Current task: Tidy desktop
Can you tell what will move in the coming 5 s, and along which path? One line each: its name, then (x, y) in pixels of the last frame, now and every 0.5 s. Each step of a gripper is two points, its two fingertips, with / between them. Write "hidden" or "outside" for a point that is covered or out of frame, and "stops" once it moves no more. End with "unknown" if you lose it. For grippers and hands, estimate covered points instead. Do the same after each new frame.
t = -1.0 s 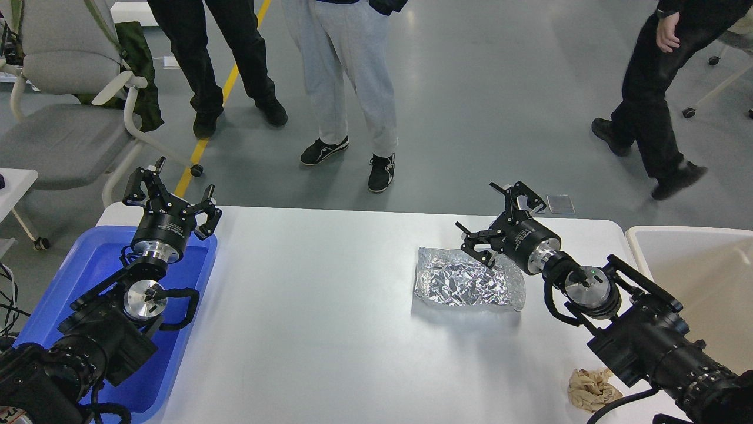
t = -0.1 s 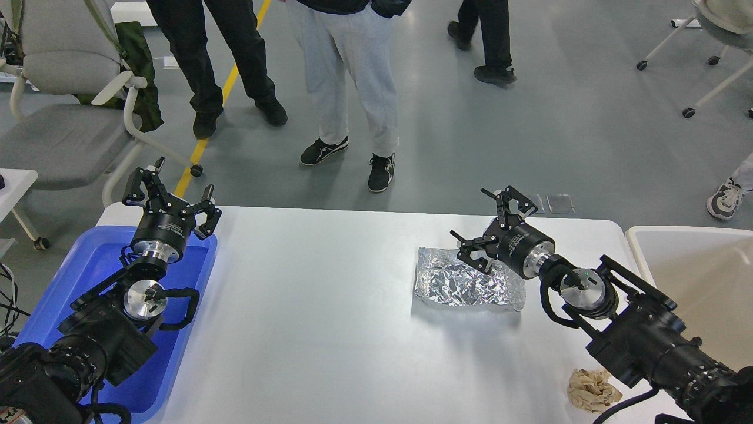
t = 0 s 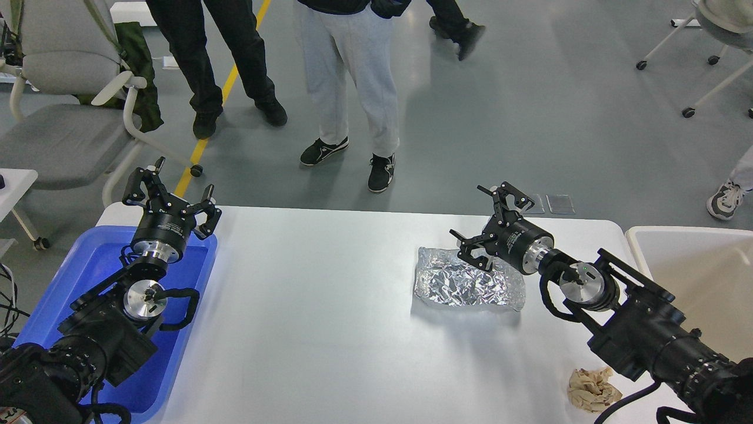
robot's right gripper: (486, 191)/(458, 228) (476, 175)/(459, 219) (468, 154)/(472, 198) (455, 176)/(482, 207) (457, 204)/(493, 220) (457, 233)/(494, 244) (479, 235)/(518, 244) (496, 254)/(535, 261) (511, 258)/(549, 266) (507, 264)/(541, 272) (507, 268)/(517, 270)

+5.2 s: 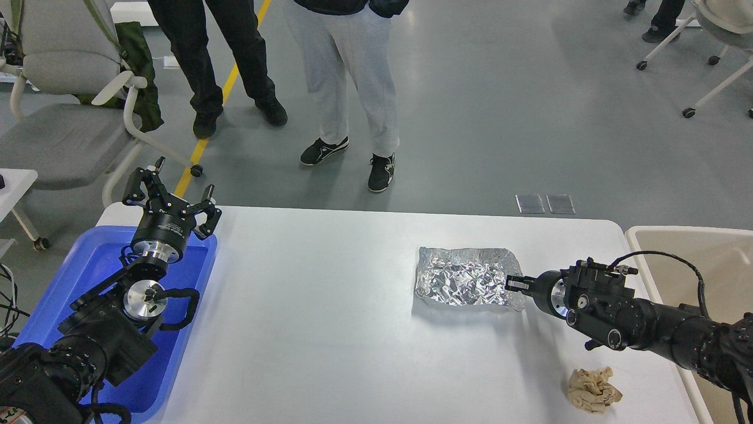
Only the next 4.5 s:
aluminum foil tray: (469, 278) (467, 273) (476, 245) (511, 192) (594, 166) (710, 185) (748, 247) (735, 317) hidden hidden
robot's right gripper: (512, 272)/(512, 272) (506, 271)/(506, 271) (507, 248)/(507, 248) (547, 183)/(547, 183) (629, 156)/(629, 156) outside outside outside outside outside/(749, 286)

